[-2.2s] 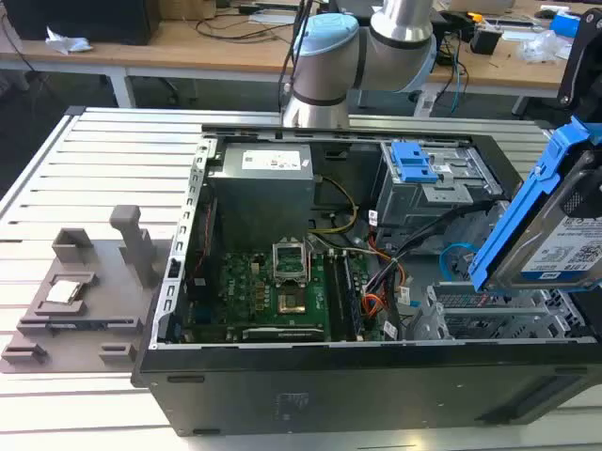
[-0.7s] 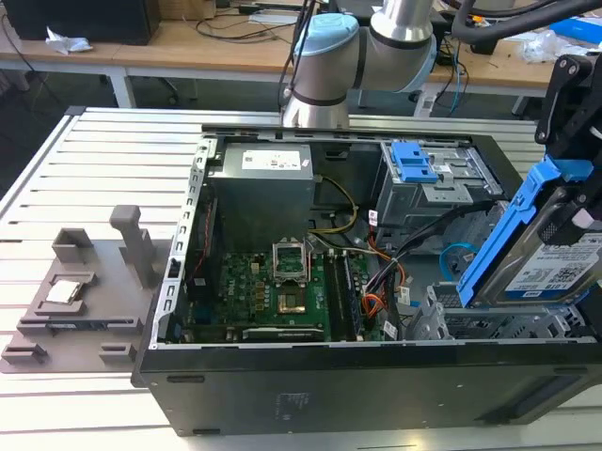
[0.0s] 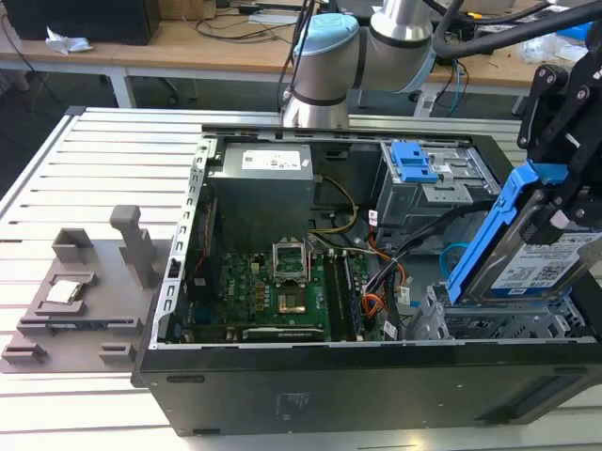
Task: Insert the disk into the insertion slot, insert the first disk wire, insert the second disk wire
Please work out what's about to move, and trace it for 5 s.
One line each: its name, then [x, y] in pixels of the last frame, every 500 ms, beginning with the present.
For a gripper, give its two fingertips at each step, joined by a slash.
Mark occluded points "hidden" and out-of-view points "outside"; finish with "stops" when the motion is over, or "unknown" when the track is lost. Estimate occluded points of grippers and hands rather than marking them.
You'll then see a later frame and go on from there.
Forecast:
hard disk in blue caddy: [544, 238] [536, 240] [530, 242] [526, 244] [522, 246] [518, 247] [513, 252] [508, 259] [503, 266] [501, 269] [489, 290]
gripper: [520, 209]/[536, 234] [512, 212]/[527, 236] [508, 216]/[522, 240] [500, 218]/[514, 242] [501, 217]/[514, 241] [499, 221]/[511, 244] [495, 227]/[507, 250] [490, 235]/[502, 258] [488, 239]/[499, 262] [486, 242]/[497, 265] [484, 244]/[495, 268]

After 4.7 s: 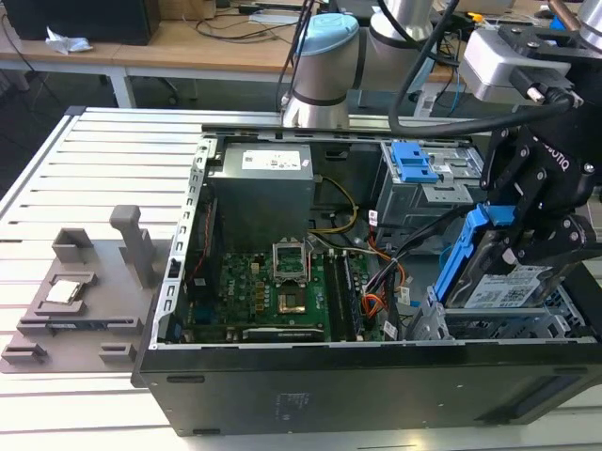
hard disk in blue caddy: [500, 270] [481, 303] [469, 323] stops
gripper: [485, 243]/[496, 267] [484, 244]/[496, 268] [483, 241]/[497, 271] [489, 255]/[490, 257] [489, 256]/[489, 257] [489, 256]/[489, 257] [503, 255]/[503, 256] [518, 253]/[519, 254] [538, 244]/[538, 245] [529, 249]/[530, 249] [518, 250]/[519, 251]

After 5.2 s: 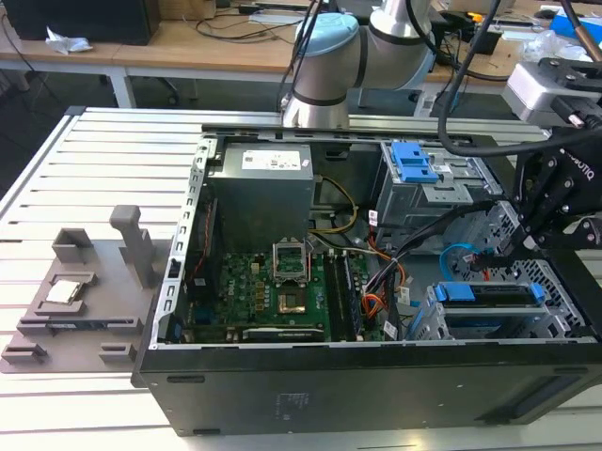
gripper: [518, 250]/[518, 251] [518, 250]/[518, 250] [518, 250]/[518, 250] [517, 249]/[518, 251] [511, 237]/[525, 262] [511, 237]/[524, 263] [509, 240]/[522, 265] [508, 242]/[520, 267] [506, 246]/[518, 271] [500, 249]/[512, 274] [501, 251]/[510, 272]

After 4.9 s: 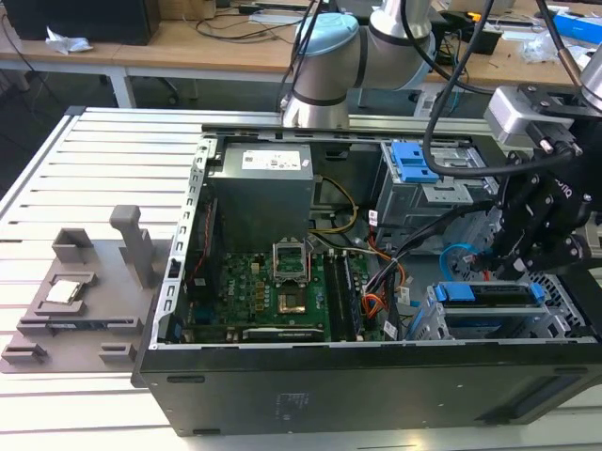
multicolored power cable with black connector: [490, 266] [487, 267] [488, 267] [490, 267] [493, 268] [495, 270] stops
gripper: [500, 249]/[511, 273] [504, 259]/[507, 264] [505, 259]/[507, 264] [516, 258]/[519, 263] [519, 261]/[521, 266] [523, 268]/[526, 274] [529, 278]/[531, 283] [533, 286]/[536, 291] [524, 273]/[527, 279] [519, 272]/[522, 277] [517, 272]/[520, 277]

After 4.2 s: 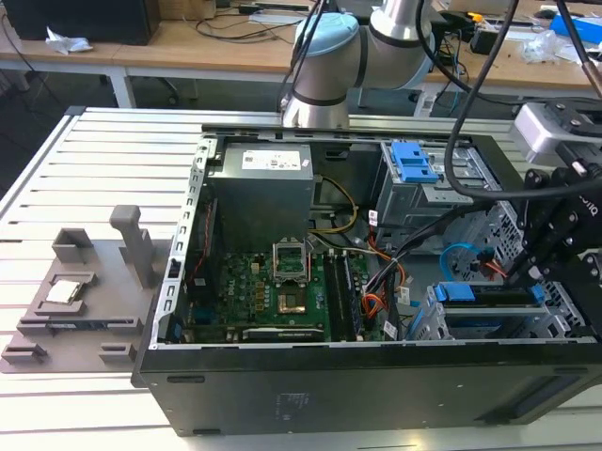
gripper: [521, 272]/[524, 277] [518, 272]/[521, 277] [517, 272]/[519, 278] [518, 276]/[520, 281] [518, 277]/[520, 282] [518, 279]/[520, 284] [518, 280]/[520, 285] [519, 273]/[525, 285] [529, 258]/[535, 269] [541, 250]/[541, 251] [542, 249]/[543, 249]

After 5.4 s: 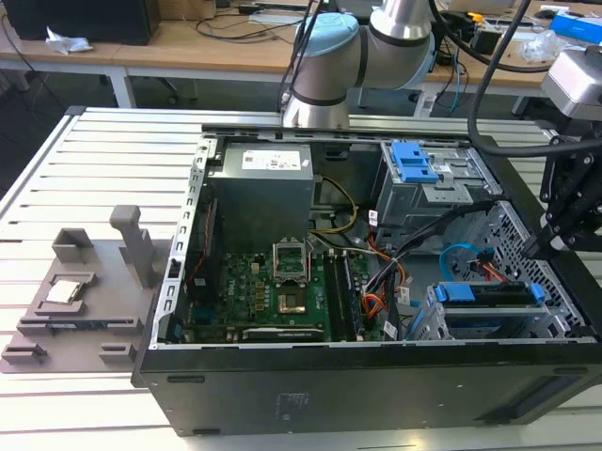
gripper: [542, 249]/[543, 249] [540, 243]/[546, 255] [538, 240]/[547, 257] [524, 238]/[532, 255] [499, 239]/[507, 256] [494, 239]/[503, 256] [489, 239]/[499, 255] [485, 242]/[497, 258] [483, 245]/[496, 261] [483, 246]/[496, 261] [487, 251]/[492, 256]

